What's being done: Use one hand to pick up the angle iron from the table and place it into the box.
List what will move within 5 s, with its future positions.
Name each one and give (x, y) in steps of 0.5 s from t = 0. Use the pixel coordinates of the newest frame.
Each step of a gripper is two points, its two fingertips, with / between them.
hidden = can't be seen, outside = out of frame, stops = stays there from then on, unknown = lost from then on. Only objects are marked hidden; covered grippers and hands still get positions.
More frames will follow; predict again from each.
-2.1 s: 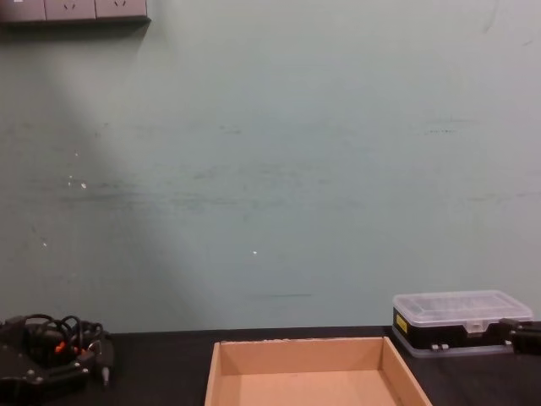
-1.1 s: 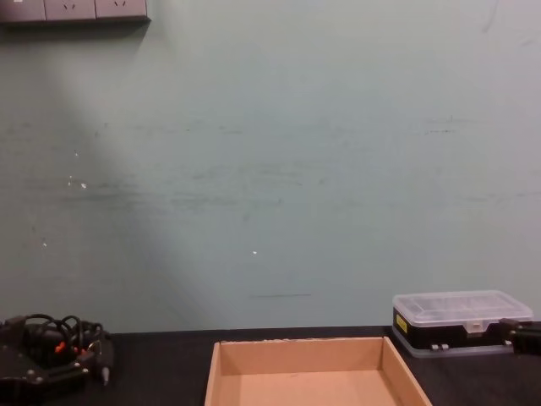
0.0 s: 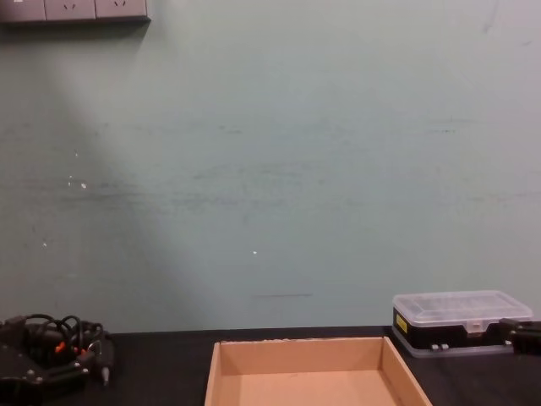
robot's right gripper: (506, 330)/outside (497, 320)/outside (494, 272)/outside (489, 304)/(521, 264) outside outside outside outside outside outside outside

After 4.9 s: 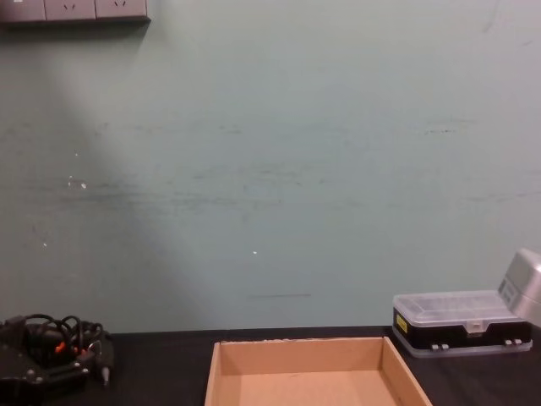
silver angle iron: hidden hidden hidden (396, 352) (379, 349) (372, 364) (380, 404) (390, 402) stops
robot's right gripper: outside outside outside (402, 366)/(409, 335) (370, 326)/(385, 303) (365, 370)/(380, 347) (361, 392)/(378, 366) (360, 390)/(390, 344) (362, 334)/(397, 291) (414, 307)/(444, 257) outside/(475, 344)

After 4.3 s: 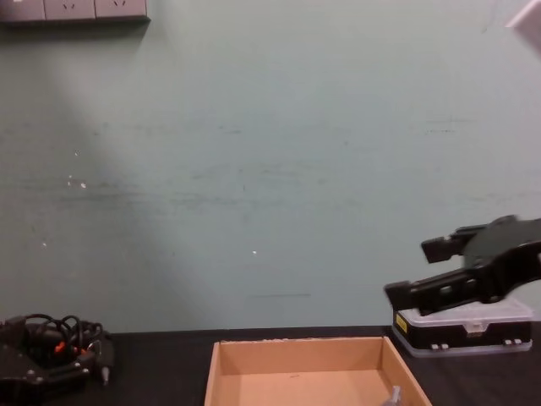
silver angle iron: hidden hidden hidden hidden hidden hidden hidden hidden hidden (337, 359) (302, 334)
robot's right gripper: (390, 299)/(424, 254) (449, 364)/(469, 302) outside outside outside outside outside outside outside (341, 344)/(353, 317) (294, 346)/(309, 323)

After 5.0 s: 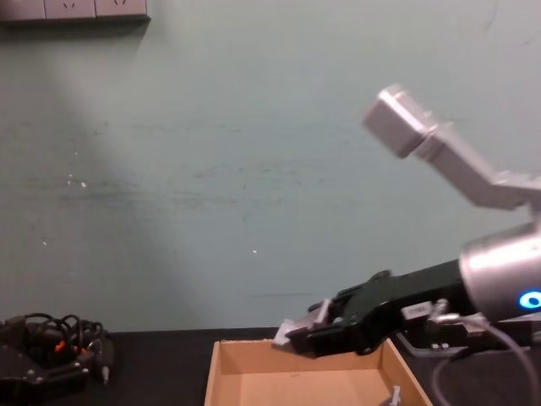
silver angle iron: (303, 332) (286, 362) (272, 386) hidden (291, 403) stops
robot's right gripper: (296, 343)/(312, 320) (260, 380)/(276, 356) (267, 401)/(283, 376) outside/(290, 375) (266, 392)/(300, 345) (298, 291)/(331, 250) (338, 315)/(359, 267) outside/(359, 400) outside outside outside

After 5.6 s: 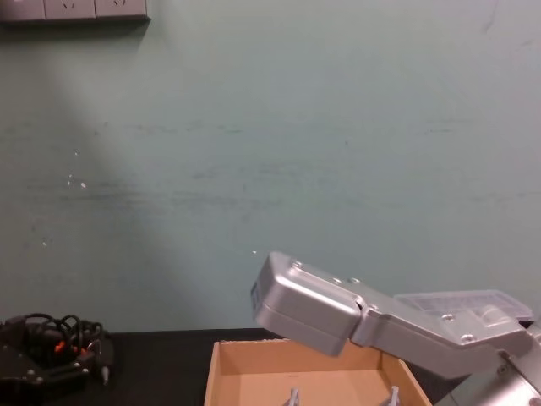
silver angle iron: hidden hidden hidden (295, 315) (375, 287) (376, 325) (351, 369) (340, 396) (336, 395) stops
robot's right gripper: outside outside outside (300, 288)/(312, 260) (377, 292)/(394, 273) (370, 327)/(387, 308) (338, 366)/(353, 345) (330, 375)/(354, 342) (329, 363)/(364, 321) (411, 284)/(461, 255) (539, 320)/outside

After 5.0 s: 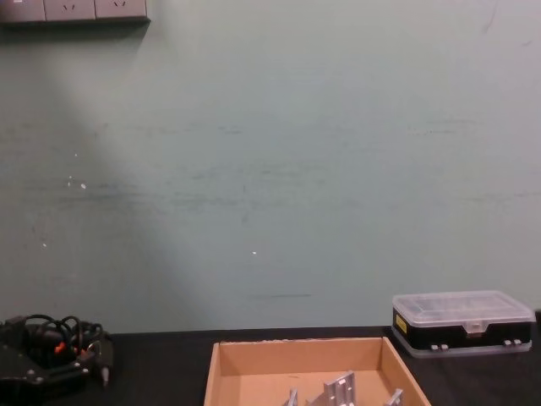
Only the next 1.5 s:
robot's right gripper: (539, 320)/outside outside stops

